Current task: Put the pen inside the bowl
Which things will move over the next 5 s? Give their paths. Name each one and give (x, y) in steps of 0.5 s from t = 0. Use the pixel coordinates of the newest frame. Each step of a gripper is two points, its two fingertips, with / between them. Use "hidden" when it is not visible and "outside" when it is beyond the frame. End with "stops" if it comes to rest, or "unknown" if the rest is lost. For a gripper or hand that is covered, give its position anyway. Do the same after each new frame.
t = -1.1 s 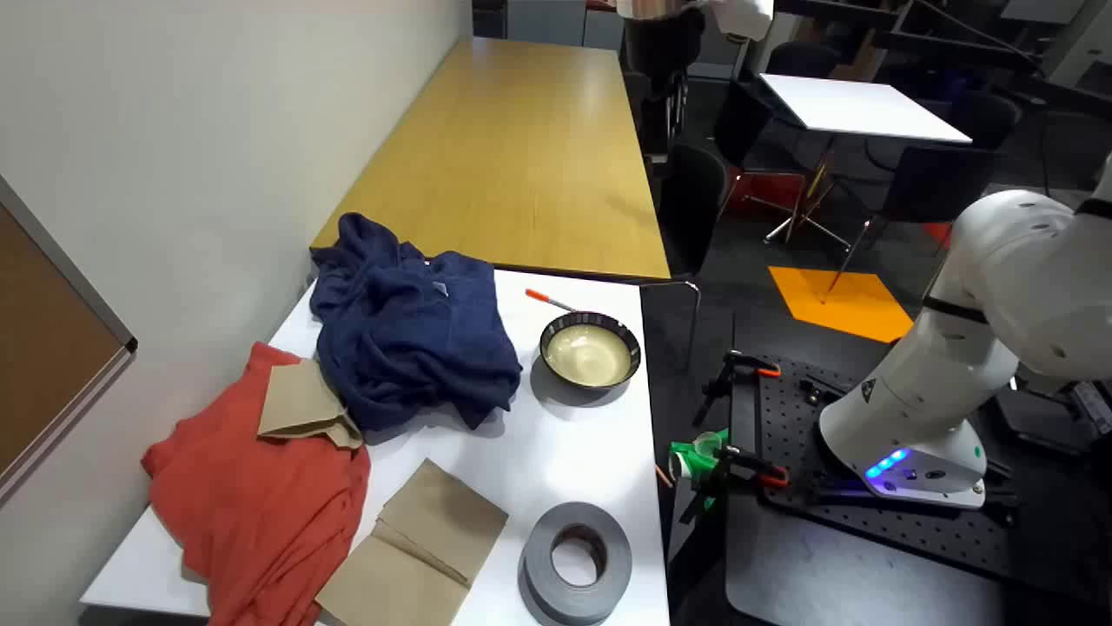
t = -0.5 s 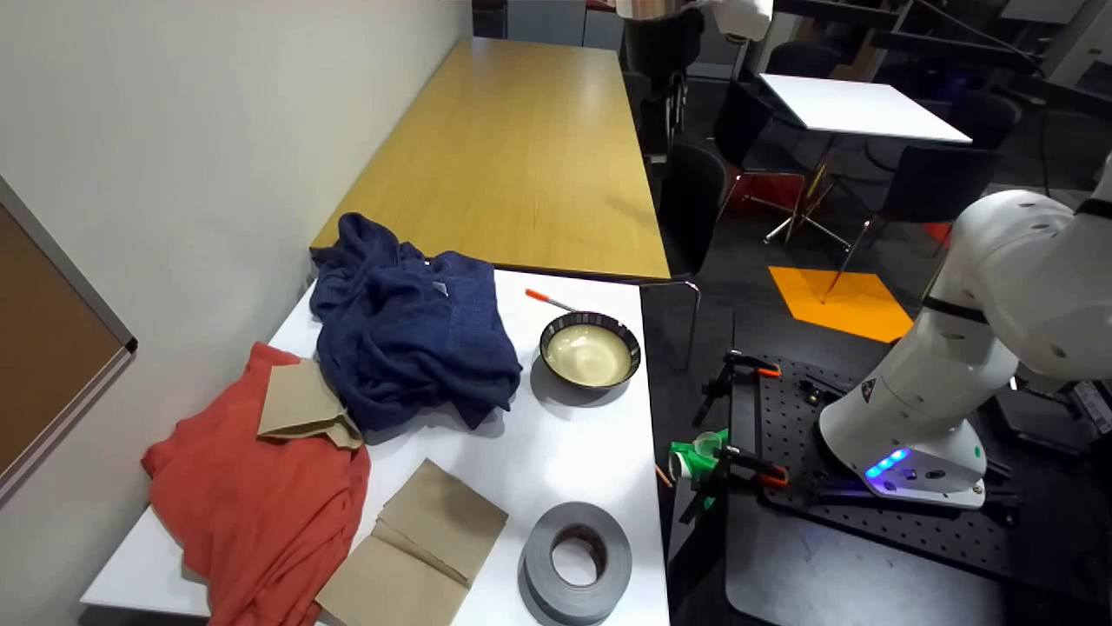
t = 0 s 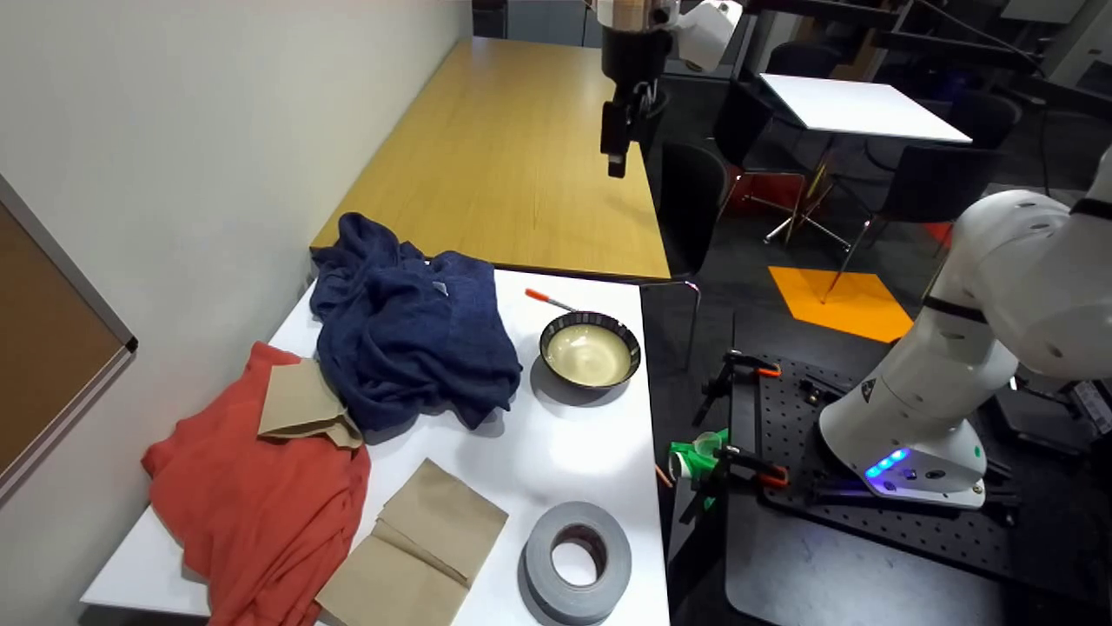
gripper: (633, 141)/(616, 174) (605, 162)/(581, 187) (594, 204)/(568, 225) (591, 225)/(565, 247) (589, 224)/(564, 245) (584, 236)/(557, 257) (577, 253)/(551, 274) (569, 264)/(546, 285) (566, 274)/(544, 295) (563, 280)/(542, 301) (557, 289)/(545, 301)

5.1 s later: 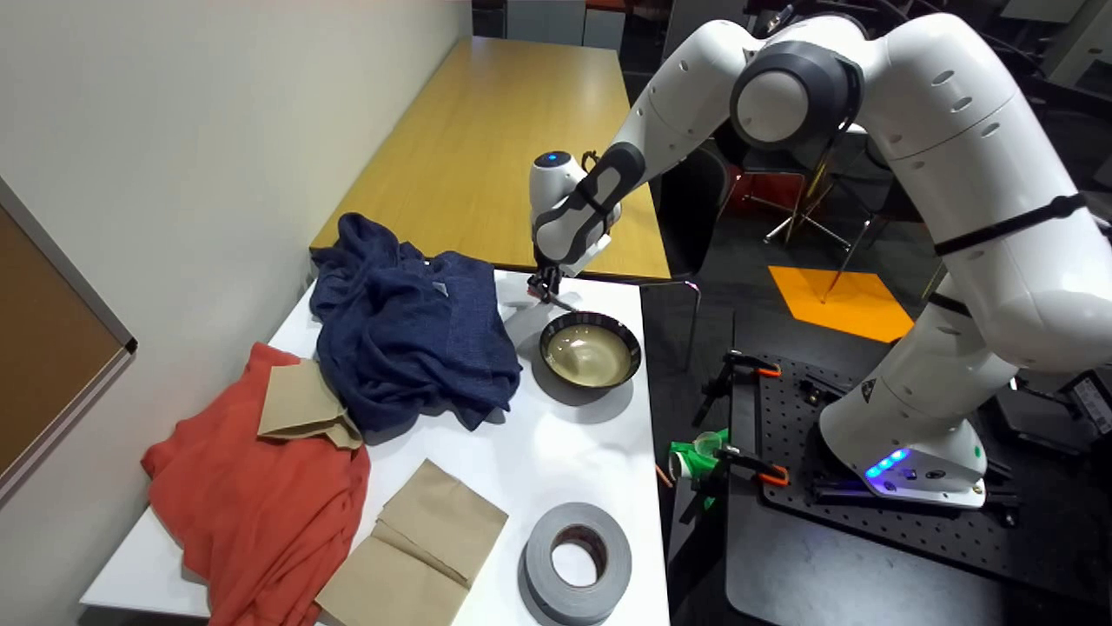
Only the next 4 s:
pen with orange cap: (554, 301) (554, 301) (559, 297) (565, 292) (573, 293) (590, 319) (596, 330) (595, 341) (589, 356)
gripper: (555, 291)/(546, 300) (551, 293)/(548, 296) (537, 265)/(534, 268) (546, 262)/(543, 265) (570, 288)/(567, 292) (585, 318)/(582, 322) (592, 324)/(590, 328) (592, 332)/(589, 337) (593, 325)/(582, 343)

